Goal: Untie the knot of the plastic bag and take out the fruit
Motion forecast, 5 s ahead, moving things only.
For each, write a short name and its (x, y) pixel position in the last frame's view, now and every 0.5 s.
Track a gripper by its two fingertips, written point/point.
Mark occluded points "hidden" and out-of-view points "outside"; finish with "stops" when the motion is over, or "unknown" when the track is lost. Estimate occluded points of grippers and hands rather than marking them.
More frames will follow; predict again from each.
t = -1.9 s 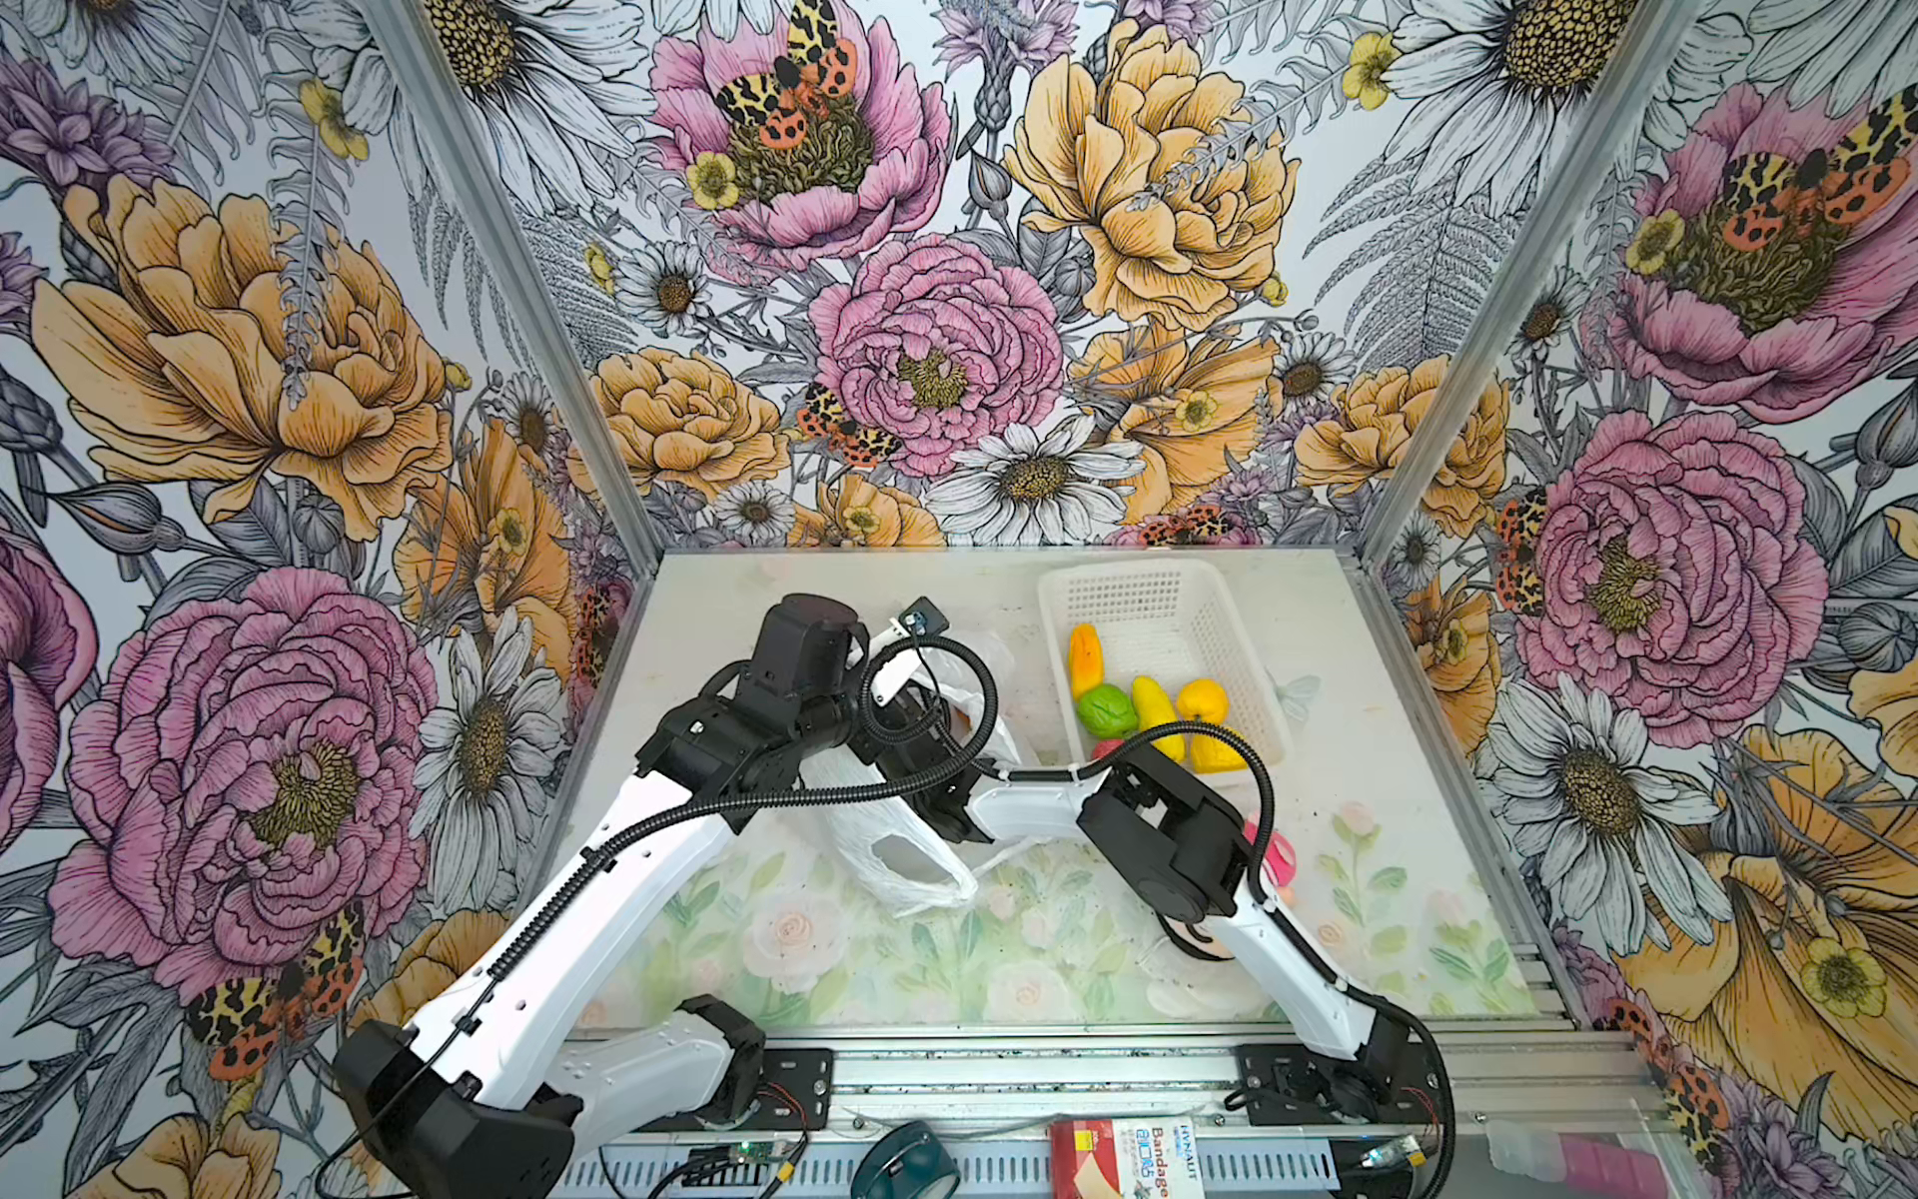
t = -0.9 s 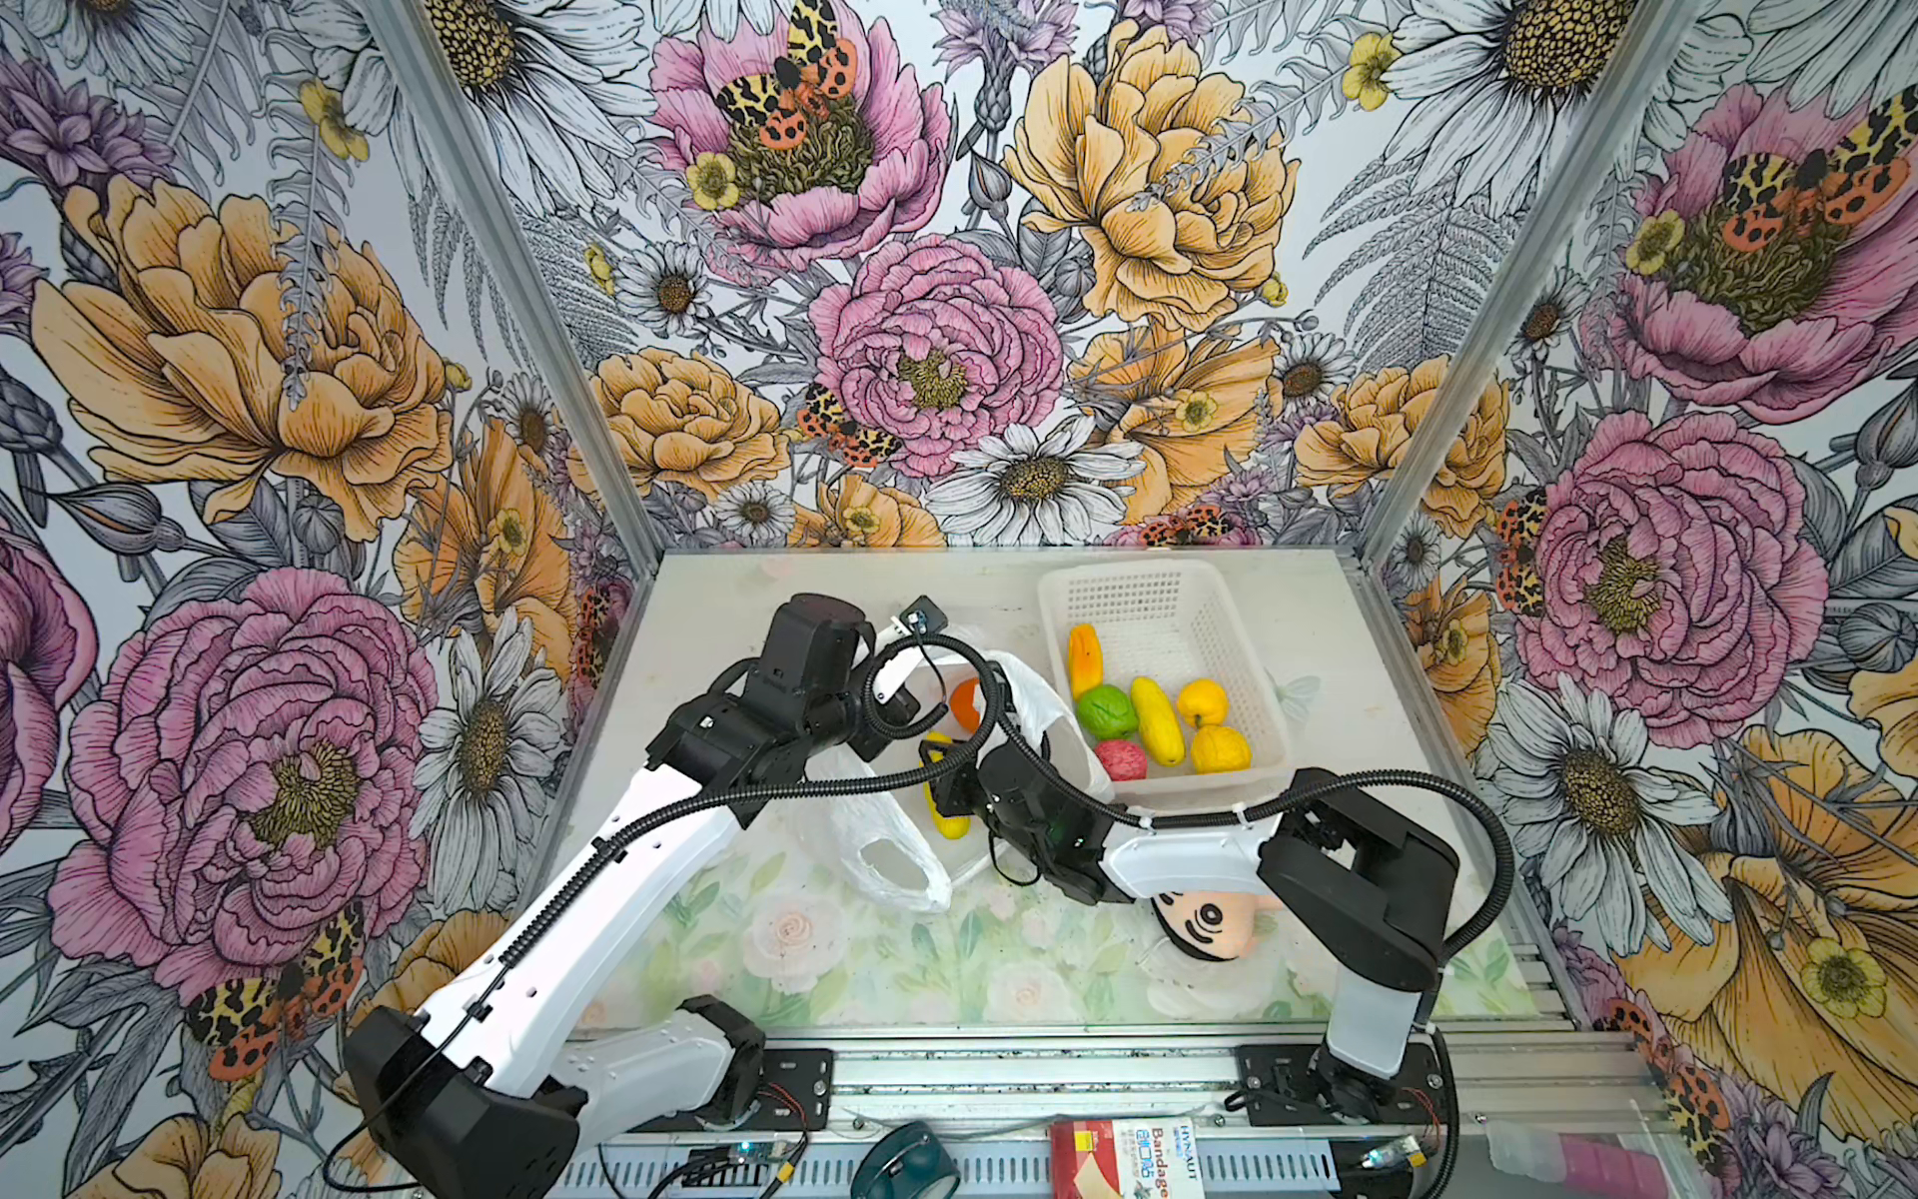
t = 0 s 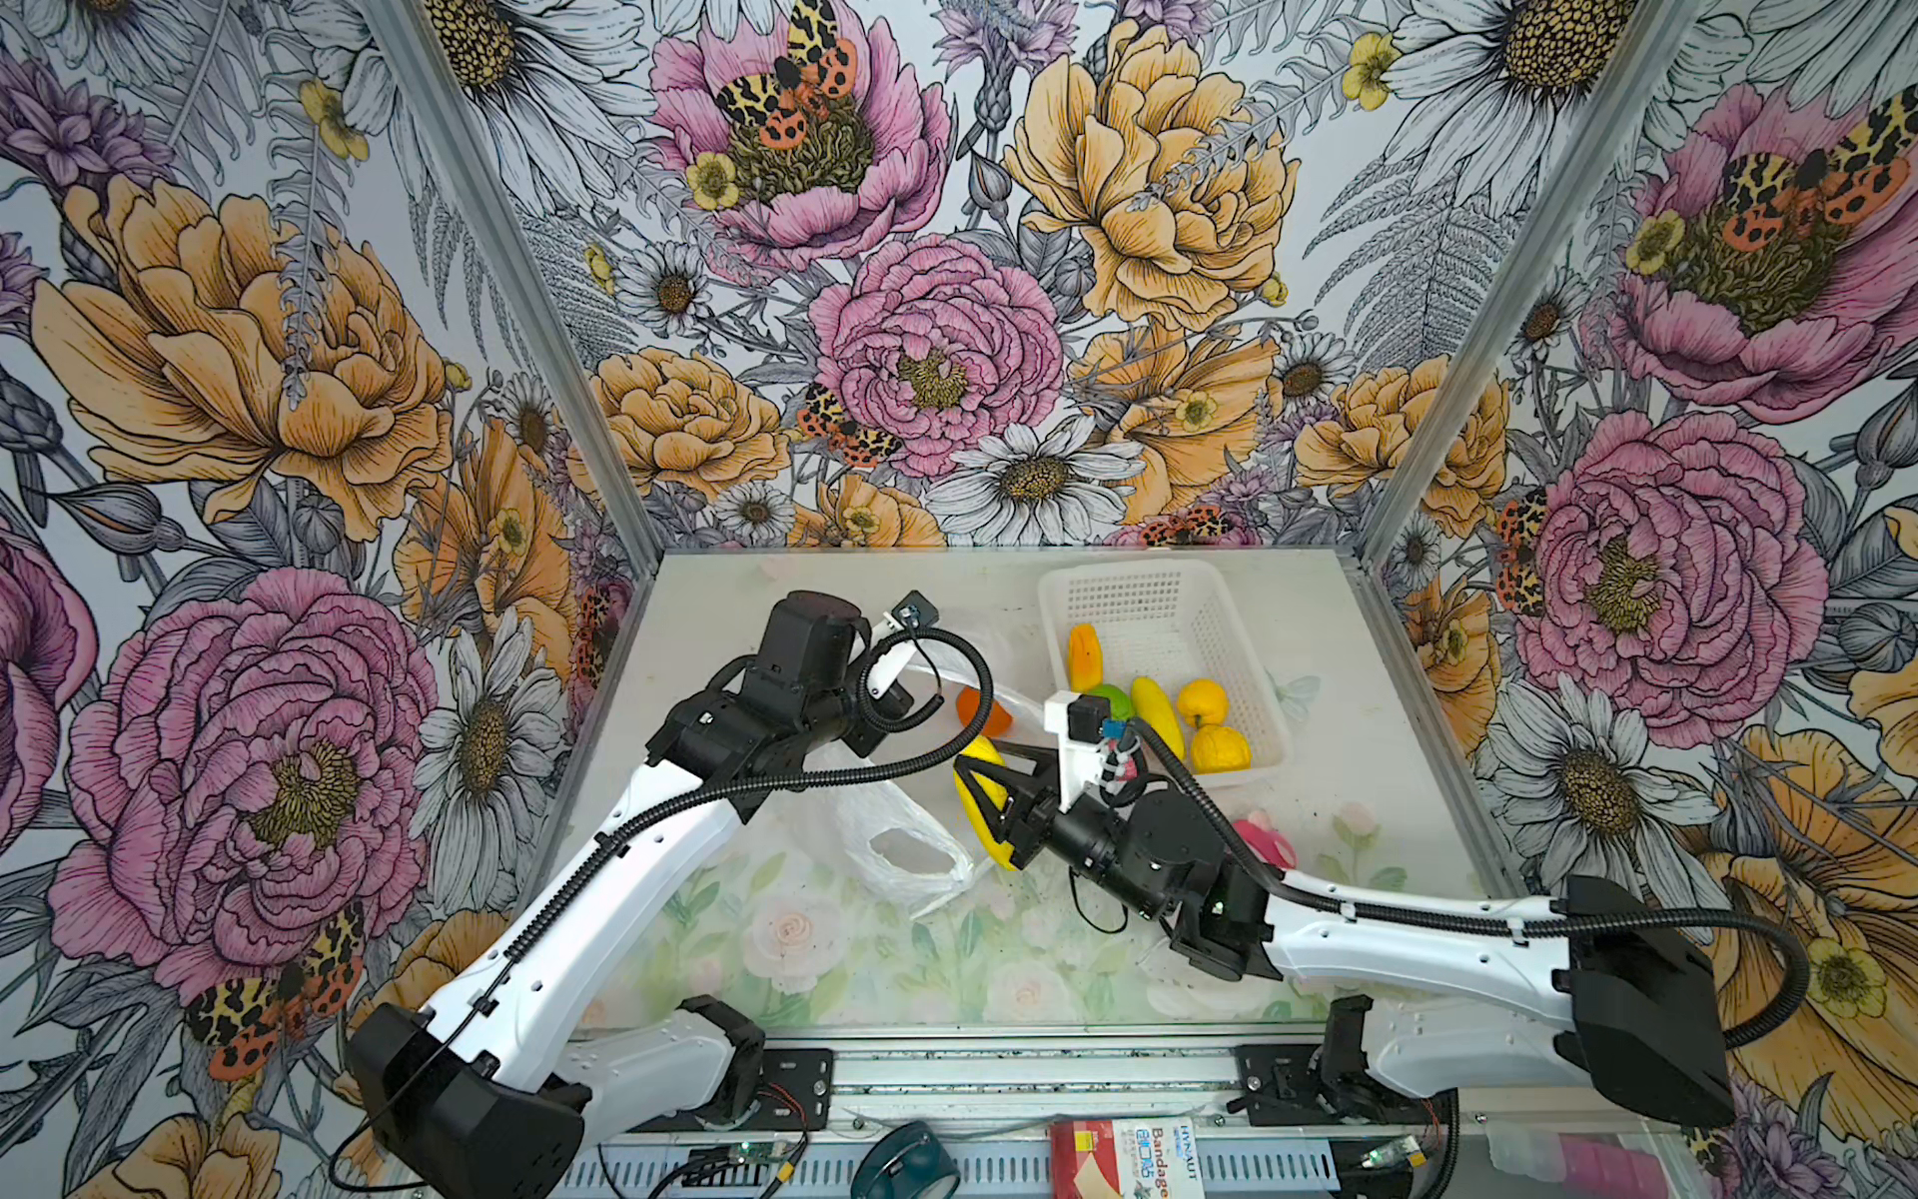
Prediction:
yellow banana: (986, 803) (1154, 758) (1193, 736) (1184, 726) (1175, 719) stops
robot's right gripper: (958, 759)/(979, 745) (1141, 713)/(1165, 707) (1181, 691)/(1206, 695) (1144, 691)/(1163, 696) (1148, 686)/(1173, 697) (1156, 693)/(1211, 720) (1141, 680)/(1197, 688) (1000, 804)/(1040, 758) (890, 835)/(911, 800) (902, 786)/(923, 763) (926, 763)/(944, 745)

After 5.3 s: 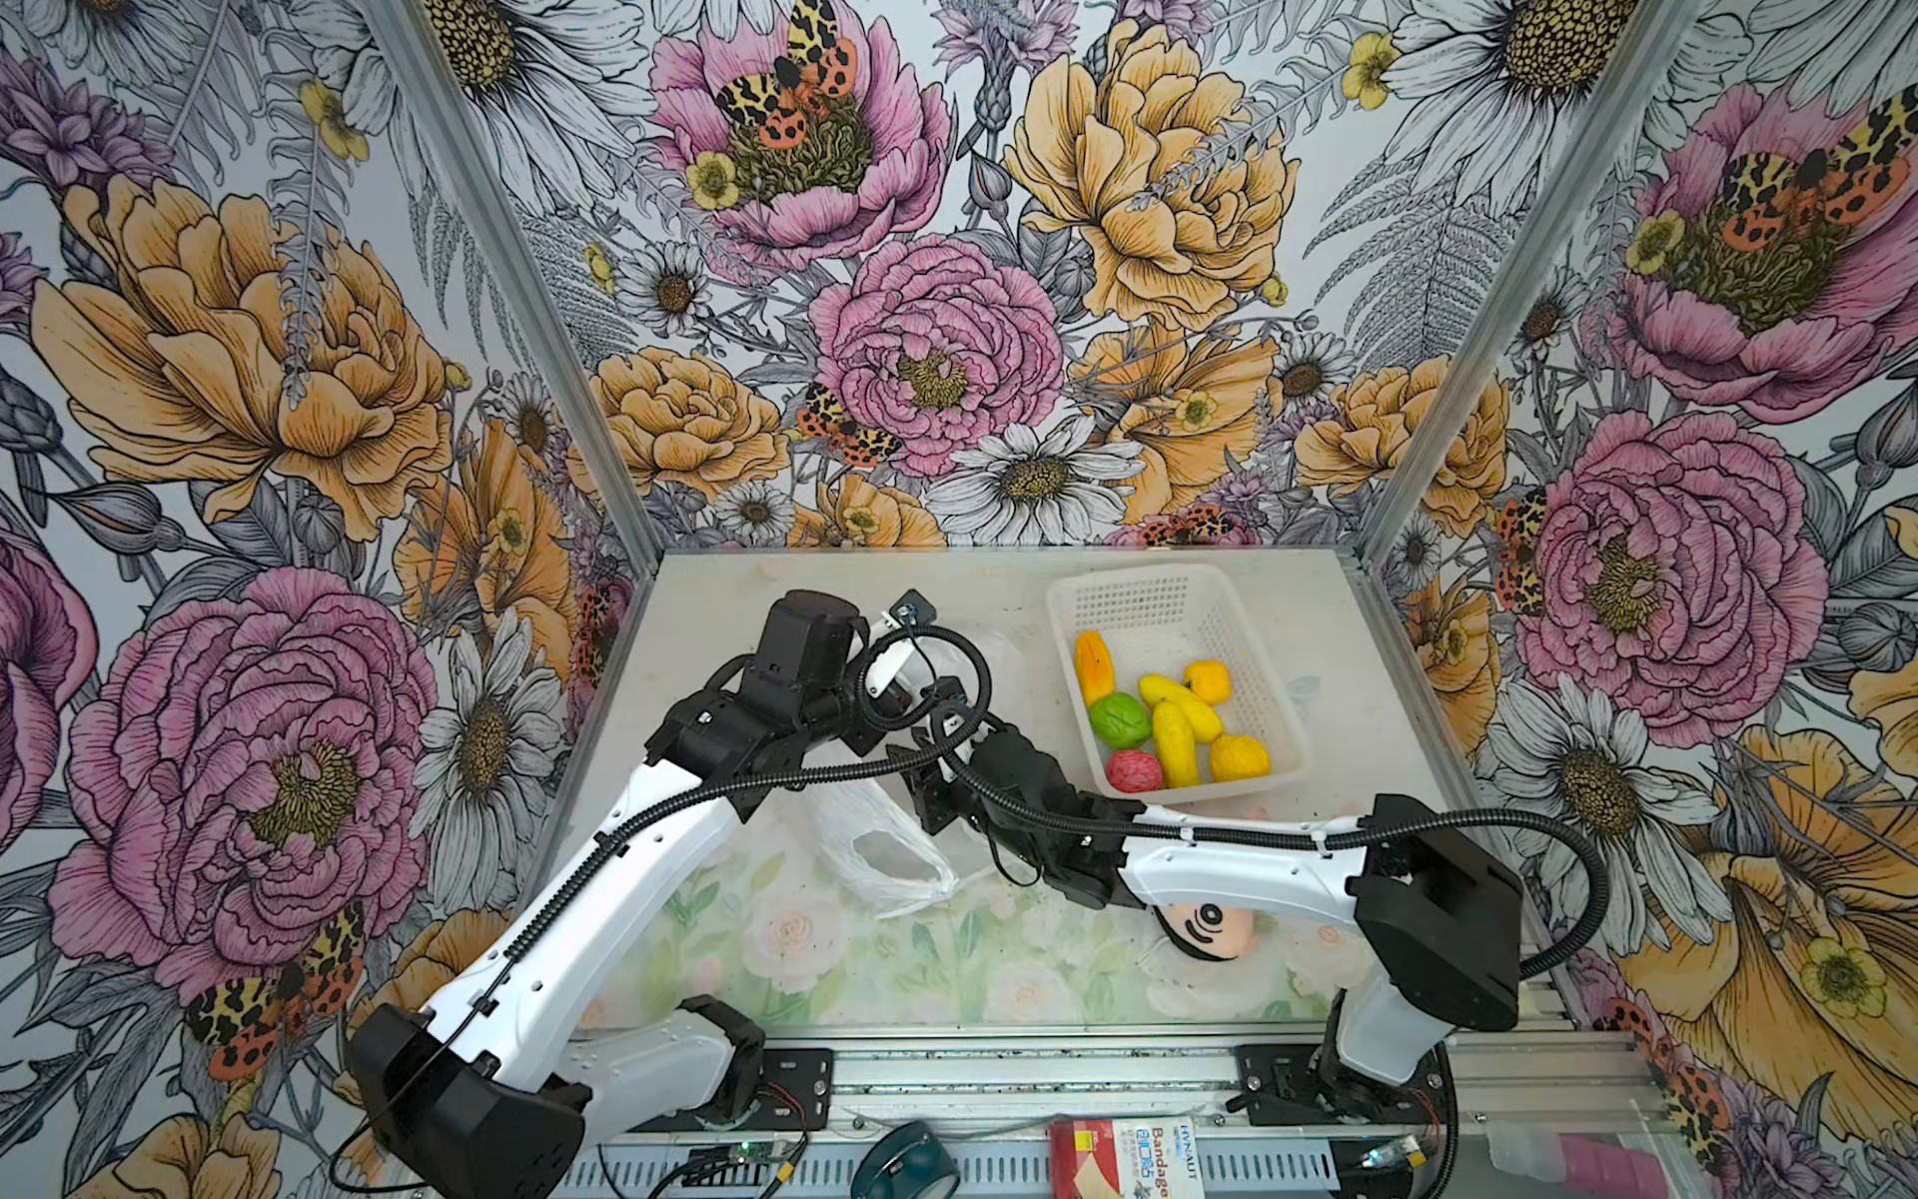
white plastic bag: (914, 788) (914, 791) (920, 819) (923, 841) (902, 828) (902, 819) (900, 828) (900, 830) (908, 815) (911, 802) (908, 789)
robot's left gripper: (891, 674)/(891, 674) (891, 674)/(891, 674) (917, 690)/(917, 690) (936, 703)/(936, 703) (908, 672)/(908, 672) (940, 675)/(940, 675) (935, 689)/(935, 689) stops
robot's right gripper: (889, 748)/(912, 733) (929, 738)/(975, 730) (946, 721)/(1016, 719) (959, 730)/(1028, 734) (902, 781)/(970, 787) (859, 789)/(928, 791) (853, 808)/(925, 795) (886, 752)/(953, 742) (932, 733)/(1001, 727) (948, 736)/(993, 730) (951, 726)/(998, 717)

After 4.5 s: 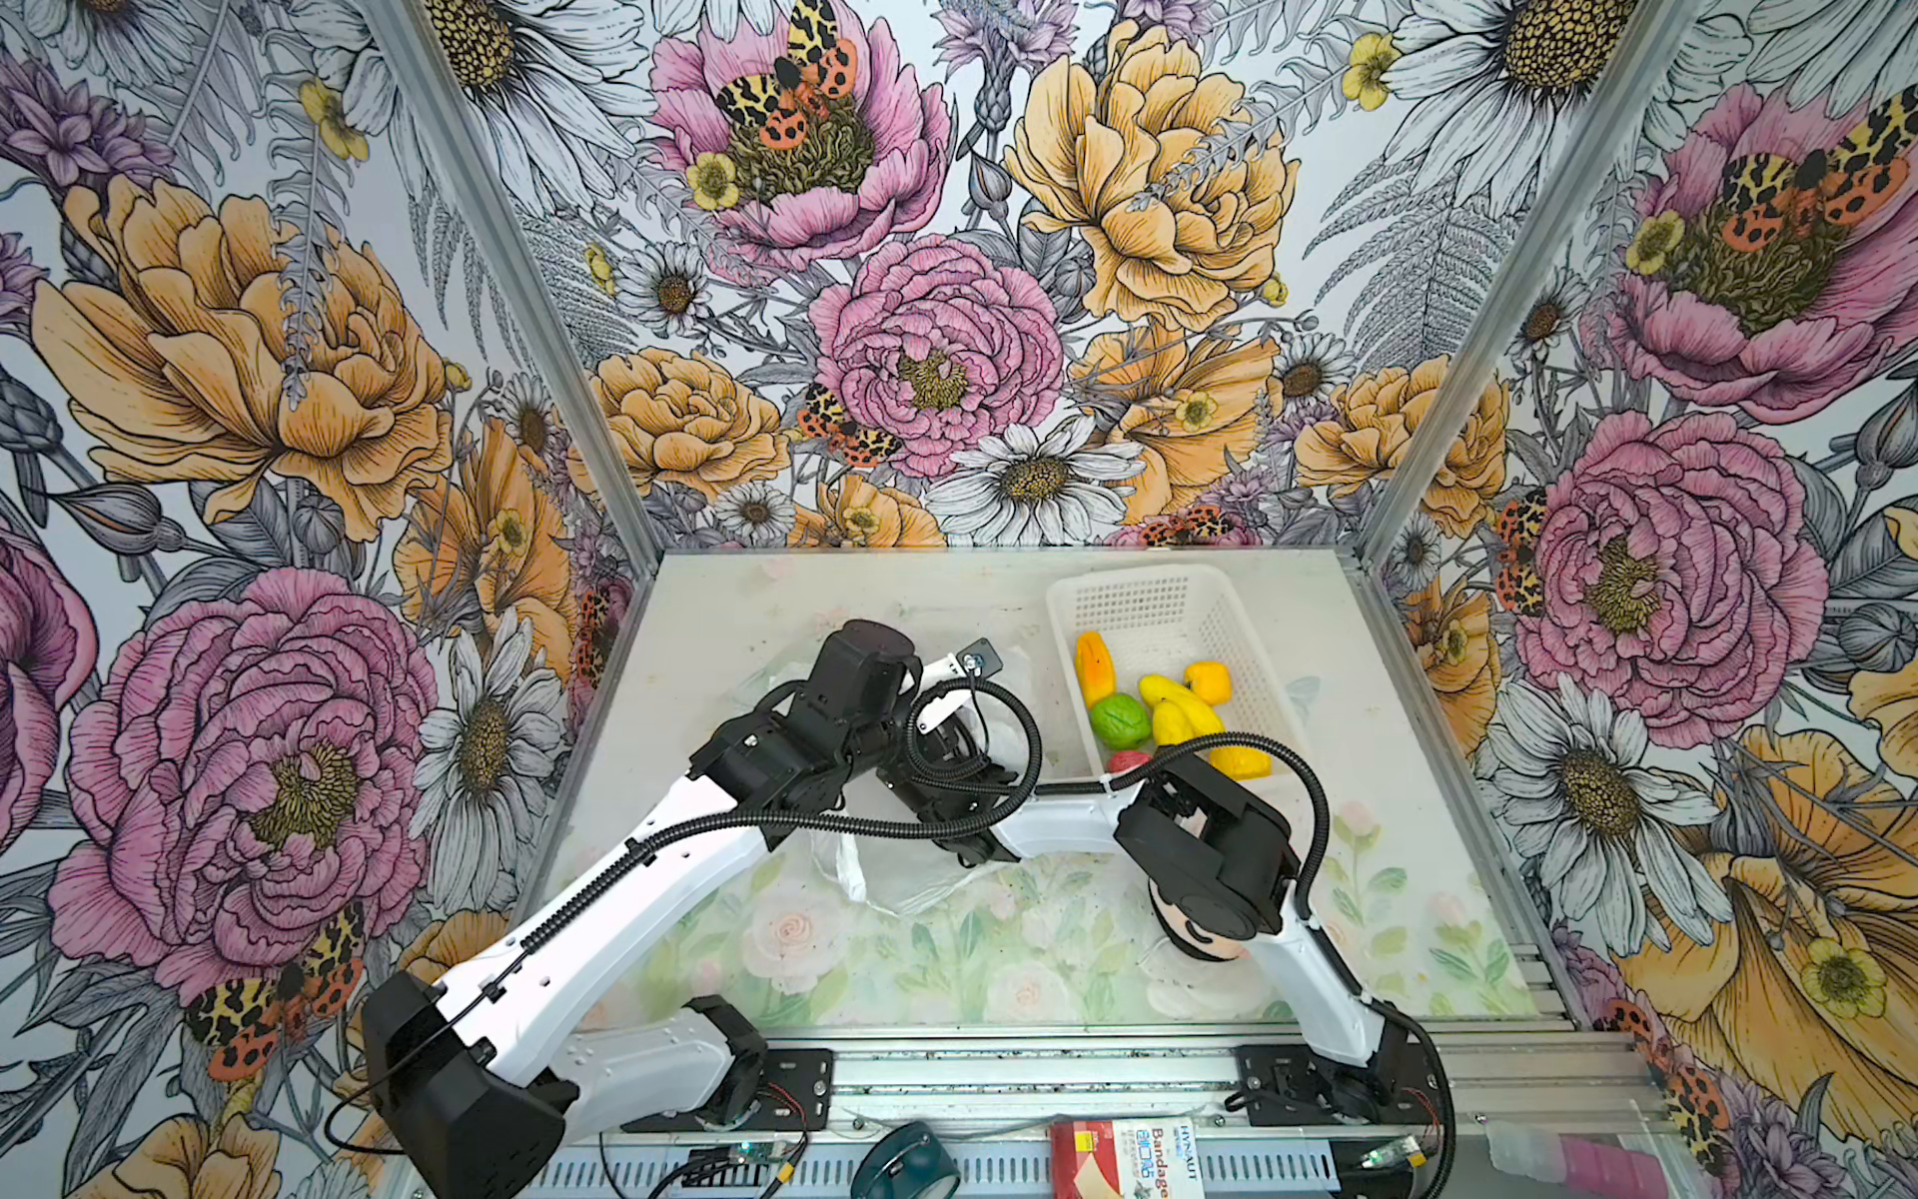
white plastic bag: (911, 803) (908, 790) (906, 777) (909, 763) (918, 761) (921, 778) (887, 773) (884, 767) (878, 767) (882, 748) (876, 690)
round orange fruit: hidden hidden hidden hidden hidden (916, 769) (875, 764) hidden (866, 819) (956, 786) (1119, 744)
robot's left gripper: (945, 696)/(945, 696) (946, 696)/(946, 696) (964, 722)/(964, 722) (957, 728)/(957, 728) (914, 675)/(914, 675) (892, 667)/(892, 667) (876, 662)/(876, 662) (844, 654)/(844, 654) (845, 655)/(845, 655) (859, 659)/(859, 659) (850, 541)/(850, 541)
robot's right gripper: (947, 733)/(992, 727) (953, 727)/(994, 718) (937, 702)/(1006, 698) (971, 698)/(1007, 700) (909, 751)/(946, 741) (897, 769)/(933, 753) (845, 771)/(880, 751) (861, 822)/(890, 790) (838, 838)/(868, 800) (877, 812)/(911, 774) (1124, 701)/(1166, 687)

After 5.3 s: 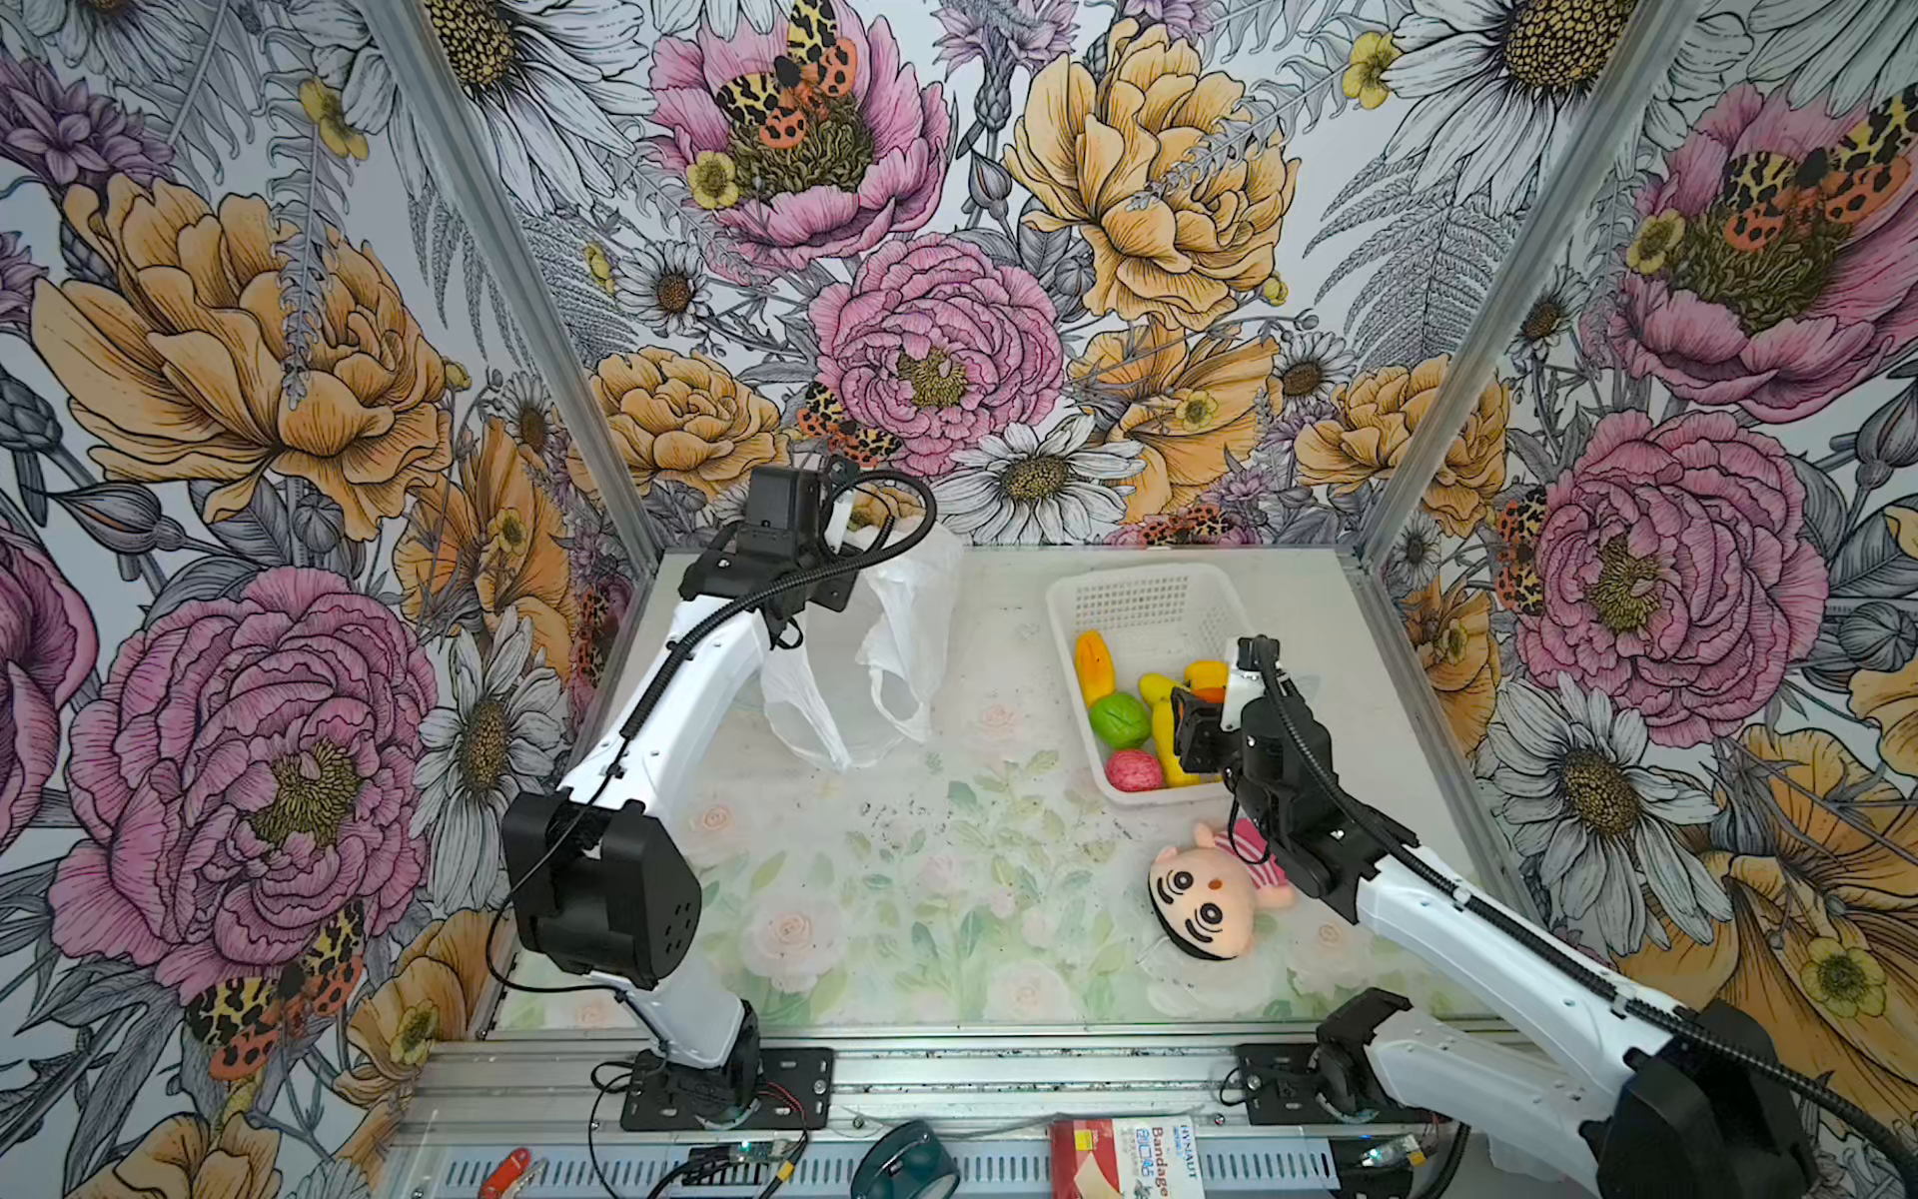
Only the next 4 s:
white plastic bag: (866, 647) (872, 656) (902, 656) (912, 653) (925, 648) (914, 659) stops
yellow banana: (1181, 707) (1181, 707) (1181, 707) (1181, 707) (1181, 707) (1181, 707) (1178, 708) (1138, 710) (1133, 707)
round orange fruit: (1205, 710) hidden (1160, 650) (1160, 656) (1160, 656) (1160, 656) (1158, 656) (1136, 656) (1133, 656)
white plastic basket: (1175, 683) (1175, 683) (1175, 683) (1175, 683) (1175, 683) (1175, 683) (1172, 683) (1129, 680) (1124, 680)
robot's left gripper: (832, 556)/(832, 556) (847, 574)/(847, 574) (892, 566)/(892, 566) (880, 559)/(890, 560) (872, 548)/(932, 569) (761, 587)/(841, 590) (681, 737)/(754, 711) (692, 716)/(764, 695) (711, 704)/(782, 691)
robot's right gripper: (1175, 693)/(1218, 694) (1156, 612)/(1195, 616) (1136, 627)/(1173, 630) (1142, 625)/(1194, 632) (1171, 599)/(1242, 616) (1347, 599)/(1425, 645) (1354, 718)/(1424, 765) (1257, 689)/(1332, 703) (1249, 700)/(1323, 707)

